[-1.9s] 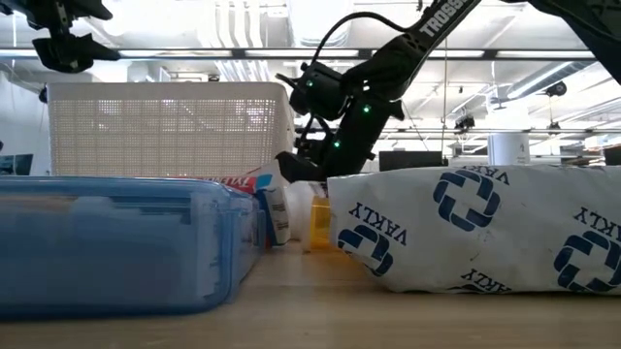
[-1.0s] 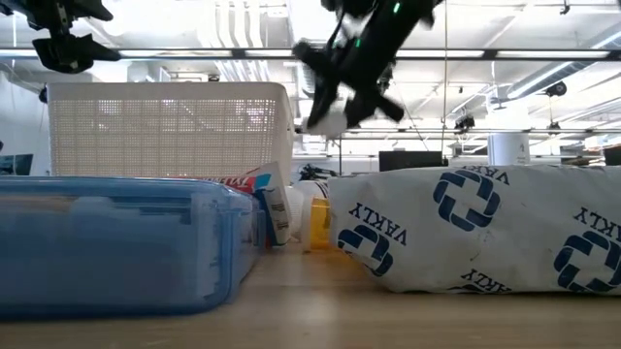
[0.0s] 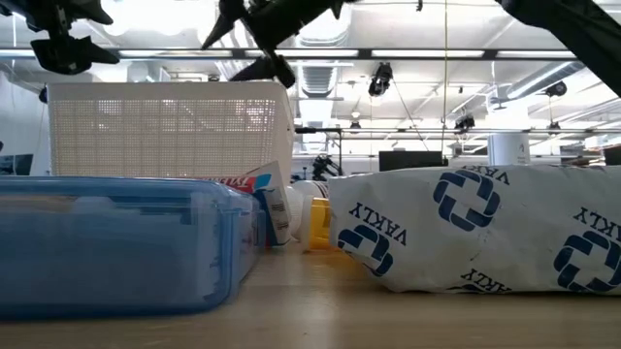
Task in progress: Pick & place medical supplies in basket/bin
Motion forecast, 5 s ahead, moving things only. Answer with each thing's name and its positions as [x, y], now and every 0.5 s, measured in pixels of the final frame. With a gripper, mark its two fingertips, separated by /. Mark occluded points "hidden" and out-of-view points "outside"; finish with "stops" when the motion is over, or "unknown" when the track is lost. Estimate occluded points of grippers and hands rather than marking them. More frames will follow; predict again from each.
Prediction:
robot's left gripper: [117, 56]/[115, 22] [113, 49]/[107, 11] outside outside outside outside [133, 45]/[90, 14] [183, 118]/[146, 106] [244, 153]/[200, 161] [245, 182]/[206, 201] [236, 198]/[205, 213]
robot's right gripper: [203, 45]/[228, 76] [280, 49]/[309, 64] [323, 58]/[355, 68] [367, 87]/[404, 91] [403, 59]/[447, 68] [435, 64]/[478, 72] [444, 70]/[479, 77] [453, 66]/[484, 75] [468, 55]/[499, 67] [456, 62]/[489, 71] [454, 63]/[488, 72]

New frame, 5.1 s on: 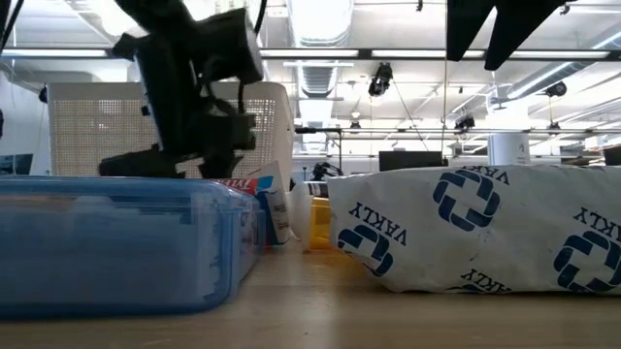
flat white gauze packet: hidden hidden [180, 61] [190, 37] hidden hidden hidden hidden hidden hidden hidden
robot's left gripper: [230, 204]/[198, 219] [196, 222]/[177, 230] [197, 135]/[192, 128] outside [193, 74]/[201, 78] [203, 79]/[208, 84] [161, 59]/[168, 59] [134, 50]/[143, 41] [131, 62]/[140, 54] [138, 61]/[148, 53] [138, 61]/[148, 53]
robot's right gripper: [453, 63]/[488, 72] [453, 63]/[487, 72] [454, 63]/[485, 72] [437, 62]/[464, 67] [391, 66]/[419, 75] [343, 84]/[373, 98] [287, 106]/[306, 116] [290, 190]/[298, 183] [284, 219]/[290, 209] [267, 209]/[271, 199] [263, 221]/[275, 216]

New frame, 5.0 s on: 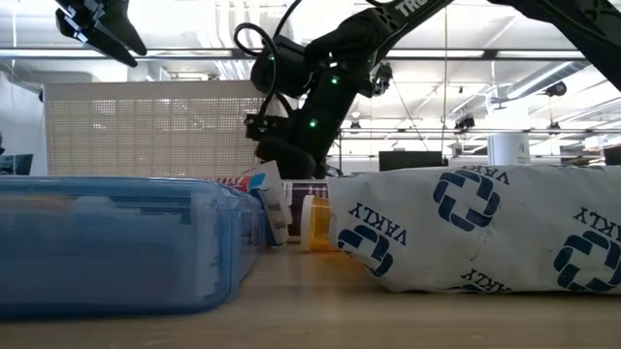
white bottle with purple label: [297, 210] [294, 210] [296, 211] [296, 211] [296, 211] [296, 211] [296, 211] [296, 211] [296, 211] [296, 211] [294, 163]
red Tylenol box: [230, 208] [217, 206] [232, 209] [236, 209] stops
robot's left gripper: [138, 61]/[148, 53] [139, 61]/[149, 52] [142, 58]/[152, 50] [152, 61]/[163, 52] [144, 40]/[155, 28] [132, 31]/[143, 17] [143, 42]/[154, 29] stops
robot's right gripper: [263, 221]/[275, 216] [258, 221]/[269, 218] [257, 196]/[266, 196] [270, 69]/[277, 79] [229, 55]/[244, 65] [229, 57]/[250, 69] [317, 70]/[327, 79] [339, 122]/[338, 120] [310, 186]/[317, 181] [292, 216]/[305, 210] [296, 217]/[314, 217]

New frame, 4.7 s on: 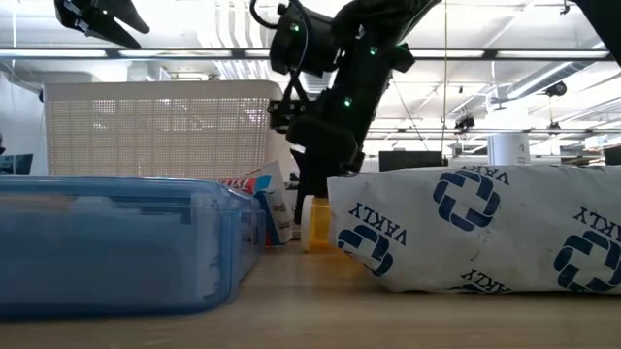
white bottle with purple label: [296, 211] [293, 130] [278, 73] [244, 50] hidden hidden hidden hidden hidden hidden hidden
robot's left gripper: [144, 45]/[153, 33] [144, 45]/[154, 33] [147, 44]/[158, 31] [146, 41]/[157, 26] [137, 43]/[148, 27] [157, 36]/[156, 9] [167, 27]/[164, 4] [163, 6]/outside [170, 68]/[152, 56] [198, 145]/[174, 149] [209, 185]/[191, 191]
robot's right gripper: [298, 222]/[310, 217] [297, 185]/[312, 189] [287, 11]/[304, 38] [230, 45]/[251, 64] [230, 69]/[258, 90] [269, 40]/[294, 58] [352, 29]/[379, 41] [428, 50]/[458, 59] [446, 52]/[473, 62] [462, 48]/[484, 60] [465, 60]/[487, 69]

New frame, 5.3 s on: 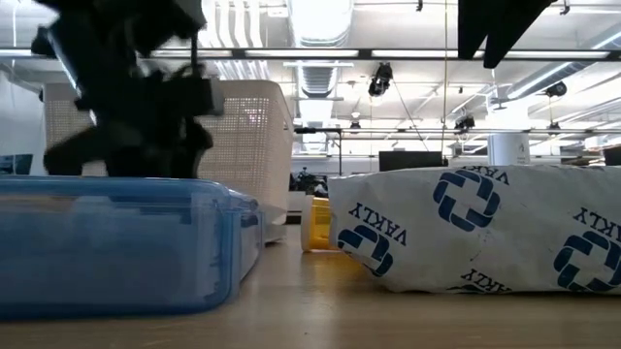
red Tylenol box: [225, 223] [217, 224] [219, 224] [238, 123] [256, 22] hidden hidden hidden hidden hidden hidden
robot's left gripper: [212, 206]/[198, 214] [205, 220]/[197, 231] [214, 214]/[213, 215] [273, 89]/[273, 89] outside [191, 52]/[191, 52] [175, 67]/[179, 72] [157, 18]/outside [99, 67]/[93, 31] [71, 45]/outside [52, 121]/[33, 76]
robot's right gripper: [464, 61]/[487, 70] [465, 65]/[488, 73] [462, 65]/[489, 73] [459, 65]/[486, 72] [455, 55]/[482, 63] [432, 54]/[464, 61] [403, 52]/[426, 69] [385, 121]/[396, 129] [352, 97]/[374, 126] [295, 37]/[330, 94] [246, 74]/[320, 145]

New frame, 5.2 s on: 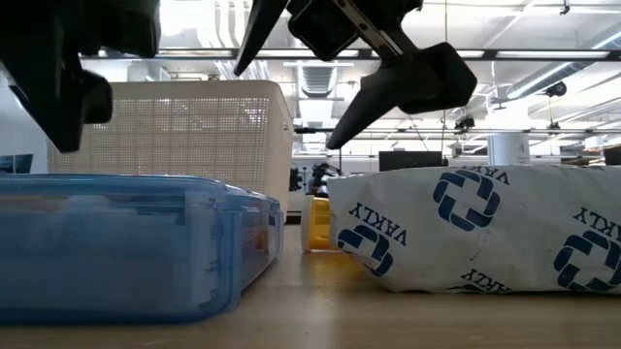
translucent blue plastic case: [122, 248] [122, 248] [93, 249] [76, 250] [97, 187] [120, 163] [142, 153] [186, 88] [242, 9] [252, 45] [243, 80]
white Vakly package: [490, 230] [495, 229] [502, 223] [499, 221] [477, 225] [472, 226] stops
robot's left gripper: [65, 118]/[42, 66] [41, 184]/[12, 136] [49, 198]/[25, 155] [20, 262]/outside [4, 264]/outside [18, 271]/outside [43, 265]/[21, 241] [102, 122]/[92, 80] [109, 4]/outside [148, 9]/outside [174, 28]/outside
robot's right gripper: [245, 71]/[329, 143] [213, 120]/[299, 181] [189, 200]/[285, 257] [143, 207]/[238, 274] [145, 106]/[214, 172] [134, 91]/[208, 165] [151, 107]/[195, 152] [189, 39]/[224, 81] outside [261, 34]/[272, 54] [221, 64]/[234, 87]

